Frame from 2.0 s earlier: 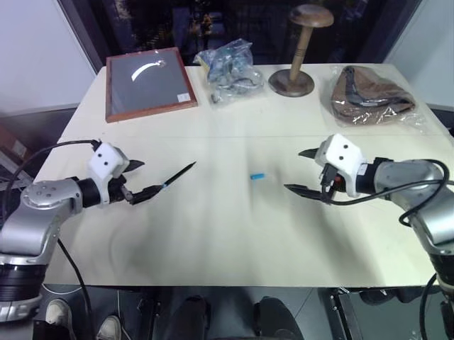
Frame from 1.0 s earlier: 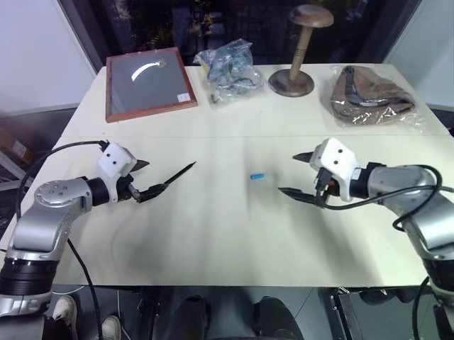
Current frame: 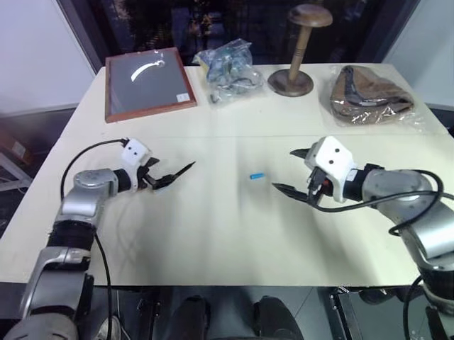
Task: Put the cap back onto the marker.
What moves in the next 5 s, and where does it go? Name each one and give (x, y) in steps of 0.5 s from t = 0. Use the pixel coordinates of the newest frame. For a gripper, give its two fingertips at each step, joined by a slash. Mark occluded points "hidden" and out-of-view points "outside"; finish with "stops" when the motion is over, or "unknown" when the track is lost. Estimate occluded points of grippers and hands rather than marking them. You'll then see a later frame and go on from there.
black marker: (177, 176) (177, 176) (177, 174) (176, 175) (189, 175) (184, 182) (178, 189) (176, 190) (178, 187) (187, 180) (194, 176)
blue marker cap: (258, 176) (258, 176) (258, 176) (258, 176) (252, 175) (250, 175) (249, 174) (245, 174) (246, 172) (253, 167) (246, 173)
left gripper: (160, 160)/(178, 176) (171, 161)/(186, 179) (181, 173)/(182, 176) (179, 173)/(180, 176) (192, 173)/(192, 176) (186, 180)/(187, 183) (181, 186)/(182, 191) (179, 187)/(180, 191) (182, 184)/(183, 188) (189, 178)/(189, 181) (196, 174)/(196, 177)
right gripper: (289, 152)/(272, 183) (296, 154)/(274, 183) (295, 151)/(273, 180) (289, 154)/(270, 184) (266, 154)/(258, 182) (259, 157)/(253, 184) (252, 160)/(248, 185) (248, 168)/(245, 180) (249, 170)/(247, 175) (255, 164)/(254, 169) (249, 169)/(248, 175)

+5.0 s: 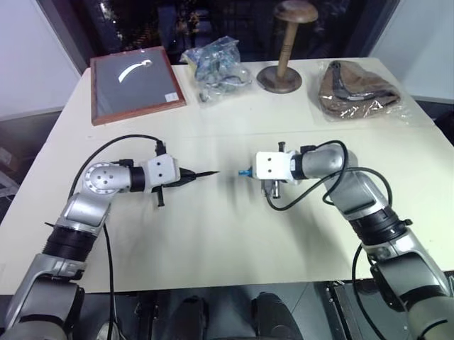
black marker: (194, 176) (196, 173) (201, 171) (203, 173) (203, 173) (204, 174) (204, 174) (203, 173) (202, 172) (199, 173) (199, 174)
blue marker cap: (246, 173) (240, 169) (236, 169) (236, 168) (235, 169) (235, 169) (231, 171) (227, 171) (226, 169) (224, 170) (225, 173)
right gripper: (249, 169)/(248, 175) (242, 166)/(242, 172) (237, 166)/(237, 171) (237, 165)/(237, 171) (237, 166)/(237, 171) (236, 166)/(236, 172) (232, 169)/(232, 174) (228, 168)/(228, 174) (228, 166)/(228, 172) (226, 167)/(226, 173) (226, 170)/(226, 176)

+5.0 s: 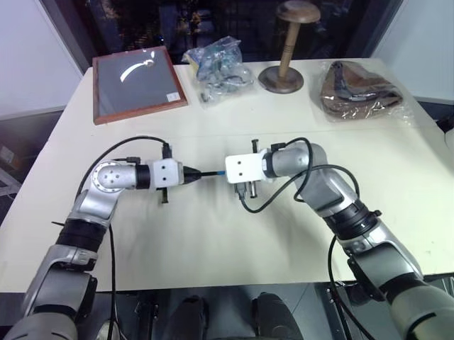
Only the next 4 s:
black marker: (199, 174) (199, 174) (197, 172) (195, 171) (204, 168) (191, 168) (176, 177) (161, 186) (150, 193)
blue marker cap: (225, 173) (226, 173) (223, 170) (221, 169) hidden (209, 159) (192, 166) (175, 172) (161, 178)
left gripper: (201, 172)/(201, 176) (202, 172)/(202, 176) (201, 170)/(201, 174) (199, 169)/(200, 173) (209, 166)/(209, 169) (191, 166)/(192, 170) (172, 174)/(184, 180) (153, 182)/(177, 190) (136, 186)/(172, 195)
right gripper: (226, 170)/(226, 176) (227, 169)/(227, 175) (224, 167)/(224, 173) (222, 166)/(222, 171) (219, 157)/(221, 177) (248, 145)/(242, 178) (256, 156)/(248, 187) (264, 166)/(254, 197) (272, 174)/(260, 204)

